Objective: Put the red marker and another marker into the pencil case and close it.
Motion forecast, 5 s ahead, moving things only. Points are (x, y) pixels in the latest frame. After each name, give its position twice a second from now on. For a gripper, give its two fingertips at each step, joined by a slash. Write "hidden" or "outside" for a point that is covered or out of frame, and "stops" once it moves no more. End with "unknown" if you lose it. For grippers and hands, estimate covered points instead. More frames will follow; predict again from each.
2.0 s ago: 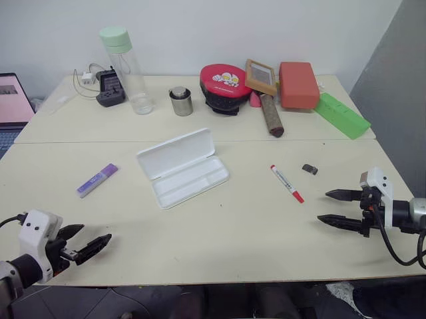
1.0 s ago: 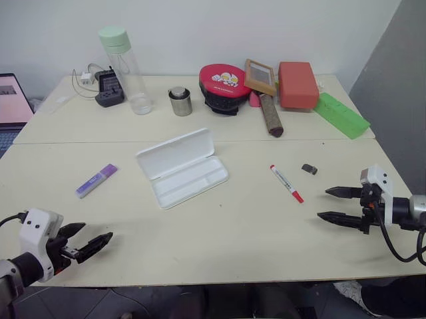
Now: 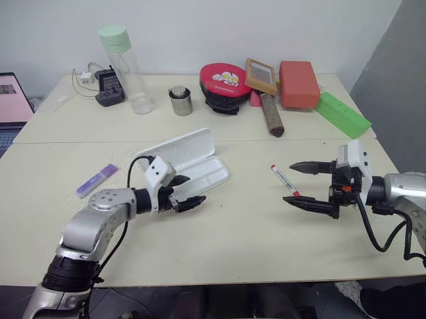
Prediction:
white plastic pencil case: (183, 169) (183, 169) (187, 168) (186, 173) (210, 191) (218, 195) stops
left gripper: (190, 178)/(206, 197) (196, 184)/(208, 198) (202, 189)/(208, 197) (206, 193)/(208, 196) (222, 215)/(224, 219) (225, 221)/(228, 226) (228, 223)/(230, 237) (228, 194)/(238, 222) (227, 165)/(244, 194) (232, 161)/(248, 192) (219, 165)/(234, 196)
right gripper: (290, 167)/(283, 198) (289, 166)/(282, 198) (288, 164)/(281, 197) (289, 159)/(282, 193) (293, 165)/(285, 198) (295, 171)/(287, 204) (296, 173)/(288, 206) (299, 174)/(287, 200) (300, 178)/(285, 192) (295, 183)/(287, 190) (291, 190)/(287, 196)

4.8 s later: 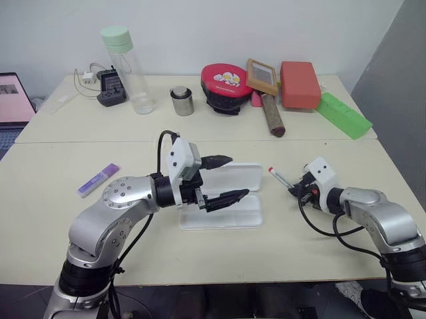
red and white marker: (288, 184) (280, 200) (249, 200) (223, 201) (221, 204) stops
purple marker: (98, 180) (92, 182) (92, 182) (92, 182) (92, 182) (92, 182) hidden (91, 182) (92, 183) (113, 185) (156, 199)
left gripper: (233, 159)/(249, 191) (198, 172)/(212, 203) (181, 178)/(195, 210) (167, 182)/(182, 214) (164, 177)/(180, 206) (160, 171)/(178, 197) (103, 164)/(128, 179) (77, 173)/(100, 181) (88, 182)/(102, 187) (107, 185)/(117, 191) (149, 197)/(155, 209)
right gripper: (294, 185)/(288, 189) (288, 199)/(286, 206) (256, 198)/(254, 205) (229, 197)/(228, 205) (229, 188)/(230, 209) (230, 178)/(232, 214) (231, 152)/(228, 190) (231, 141)/(225, 179) (231, 140)/(225, 179) (236, 144)/(232, 182) (248, 157)/(246, 195)

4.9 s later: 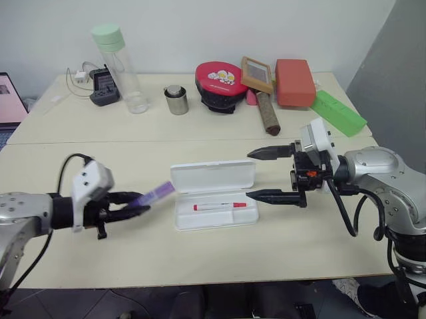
purple marker: (151, 197) (174, 205) (198, 213) (205, 214) stops
small dark eraser: hidden hidden hidden hidden hidden hidden hidden (306, 167) (303, 165) (280, 181) (248, 209)
left gripper: (144, 195)/(150, 207) (169, 201)/(173, 214) (194, 207)/(196, 221) (202, 208)/(203, 221) (204, 205)/(205, 226) (211, 201)/(212, 233) (236, 172)/(245, 203) (260, 142)/(277, 173) (257, 142)/(273, 174) (235, 159)/(247, 192) (206, 180)/(212, 216)
right gripper: (247, 156)/(246, 194) (253, 161)/(250, 199) (258, 167)/(253, 204) (259, 168)/(253, 205) (259, 168)/(253, 205) (262, 165)/(255, 201) (288, 161)/(277, 187) (313, 158)/(298, 172) (303, 160)/(298, 168) (275, 178)/(275, 183) (242, 206)/(241, 210)

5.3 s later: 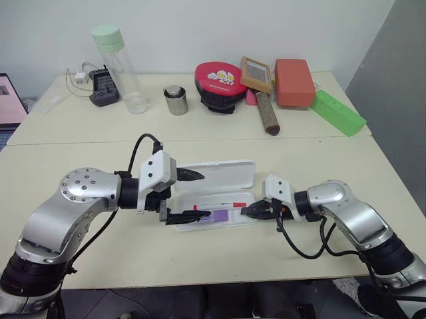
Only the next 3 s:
white plastic pencil case: (214, 195) (214, 195) (214, 195) (214, 195) (214, 195) (215, 206) (214, 210)
left gripper: (205, 177)/(211, 213) (203, 174)/(210, 209) (197, 169)/(207, 204) (160, 158)/(176, 189) (152, 158)/(170, 187) (155, 158)/(173, 188) (166, 162)/(182, 193)
right gripper: (242, 209)/(241, 213) (247, 190)/(246, 212) (253, 161)/(252, 195) (235, 128)/(230, 142) (226, 150)/(226, 153) (232, 182)/(231, 184) (234, 209)/(233, 211)

